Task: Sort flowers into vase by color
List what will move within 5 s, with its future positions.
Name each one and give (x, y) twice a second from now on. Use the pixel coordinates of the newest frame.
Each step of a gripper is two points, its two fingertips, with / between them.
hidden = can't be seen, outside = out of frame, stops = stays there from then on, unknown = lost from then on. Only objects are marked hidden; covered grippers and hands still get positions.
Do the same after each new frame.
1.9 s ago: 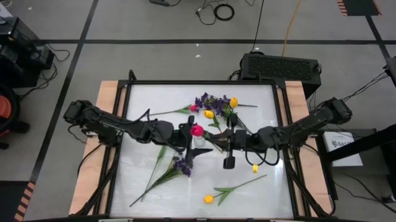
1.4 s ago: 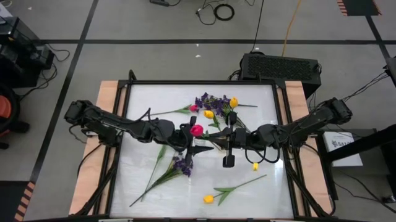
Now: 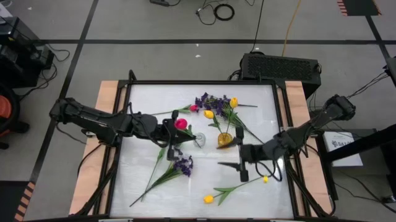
pink tulip: (186, 130) (181, 128) (185, 122) (190, 119) (197, 124) (200, 128) (197, 125) (199, 137) (200, 140) (202, 142) (202, 142)
robot's left gripper: (196, 137)/(196, 137) (192, 135)/(192, 136) (193, 130)/(193, 130) (197, 125)/(197, 126) (200, 127)/(200, 128) (201, 130)/(201, 133) (199, 129)/(200, 141) (188, 126)/(189, 142) (185, 126)/(186, 144) (185, 132)/(184, 150) (184, 134)/(184, 153)
robot's right gripper: (218, 163)/(217, 150) (237, 195)/(233, 184) (235, 201)/(233, 191) (235, 201)/(232, 191) (234, 201)/(232, 191) (233, 200)/(231, 190) (234, 199)/(232, 189) (235, 201)/(233, 190) (235, 200)/(233, 190) (235, 190)/(234, 183) (235, 187)/(235, 187)

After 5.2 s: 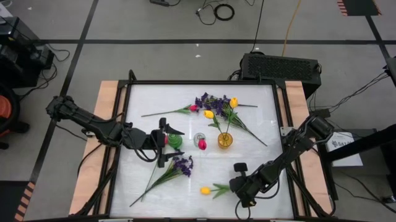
yellow tulip: (225, 188) (222, 186) (240, 142) (260, 117) (240, 114) (230, 114) (226, 117) (220, 119) (218, 122) stops
robot's left gripper: (185, 134)/(184, 152) (185, 133)/(185, 152) (185, 132)/(186, 151) (186, 132)/(186, 151) (185, 132)/(186, 150) (185, 132)/(186, 151) (185, 132)/(185, 151) (185, 132)/(185, 151) (185, 132)/(185, 151) (182, 126)/(183, 145) (181, 106)/(185, 122)
robot's right gripper: (234, 188)/(234, 187) (233, 183)/(233, 183) (245, 144)/(245, 144) (253, 128)/(253, 128) (232, 122)/(232, 122) (227, 122)/(227, 122) (225, 123)/(225, 123) (223, 127)/(226, 123) (228, 134)/(232, 127) (250, 124)/(255, 119) (260, 109)/(265, 105)

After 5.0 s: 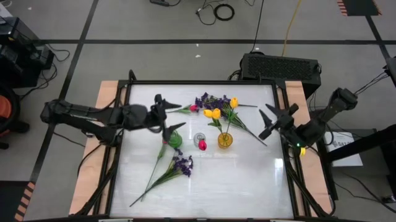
pink tulip: (178, 110) (178, 110) (178, 110) (178, 110) (178, 110) (178, 110) (178, 110) (178, 110) (178, 109) (179, 102) (182, 90)
robot's left gripper: (181, 106)/(185, 122) (180, 92)/(185, 107) (174, 91)/(179, 105) (174, 90)/(179, 102) (165, 91)/(171, 101) (170, 100)/(173, 110) (170, 103)/(173, 113) (166, 108)/(168, 114) (167, 110)/(168, 112) (168, 105)/(168, 105) (165, 89)/(165, 89)
robot's right gripper: (260, 109)/(265, 105) (251, 109)/(255, 104) (239, 120)/(242, 114) (242, 113)/(244, 107) stops

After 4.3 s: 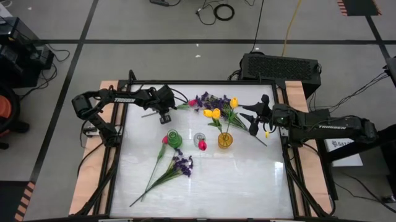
pink tulip: (177, 107) (181, 95) (185, 82) (185, 81) (183, 88) (190, 93) (194, 96) (196, 100) (199, 105) (202, 109) (203, 113)
robot's left gripper: (167, 109)/(167, 110) (164, 95)/(164, 95) (175, 88)/(175, 88) (192, 95)/(192, 95) (190, 100)/(190, 100) (194, 108)/(194, 108) (197, 112)/(197, 112) (199, 115)/(199, 115) (200, 117)/(200, 117) (201, 120)/(201, 121) (200, 119)/(202, 124)

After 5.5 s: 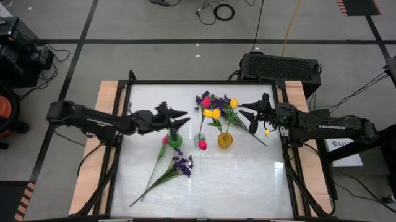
pink tulip: (158, 160) (158, 160) (158, 160) (158, 160) (158, 160) (158, 160) (158, 158) (159, 145) (160, 123) (161, 109) (172, 110)
green glass vase: (174, 139) (174, 139) (174, 139) (174, 139) (174, 139) (175, 139) (178, 140) (186, 141) stops
robot's left gripper: (188, 113)/(190, 118) (162, 117)/(163, 122) (150, 142)/(152, 146) (153, 156)/(156, 161) (151, 163)/(157, 170) (154, 164)/(158, 169) (155, 164)/(156, 164) (151, 156)/(151, 156) (156, 135)/(156, 135) (162, 119)/(162, 120) (175, 121)/(175, 121)
robot's right gripper: (239, 110)/(241, 105) (239, 110)/(241, 105) (239, 110)/(241, 105) (239, 110)/(241, 105) (239, 110)/(241, 105) (239, 111)/(241, 105) (238, 112)/(241, 106) (238, 112)/(240, 106) (241, 113)/(241, 106) (227, 114)/(227, 105) (184, 124)/(184, 115)

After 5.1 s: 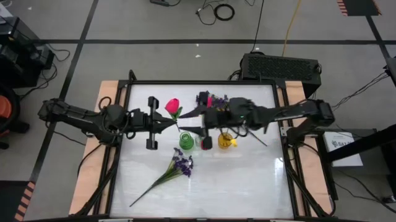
pink tulip: (174, 111) (176, 115) (189, 110) (214, 101) (252, 97) (262, 97) (250, 102) (237, 107) (227, 111) (225, 112) (224, 112)
robot's left gripper: (177, 122)/(177, 122) (178, 125)/(178, 125) (177, 122)/(176, 128) (178, 125)/(179, 136) (173, 130)/(175, 140) (171, 132)/(174, 143) (179, 133)/(181, 145) (184, 132)/(186, 145) (185, 133)/(187, 143) (185, 134)/(187, 142) (182, 133)/(183, 141)
robot's right gripper: (179, 126)/(178, 117) (173, 127)/(173, 119) (175, 121)/(175, 121) (205, 110)/(205, 109) (239, 105)/(239, 105) (241, 107)/(241, 106) (236, 109)/(236, 108) (235, 110)/(235, 109) (217, 118)/(217, 117) stops

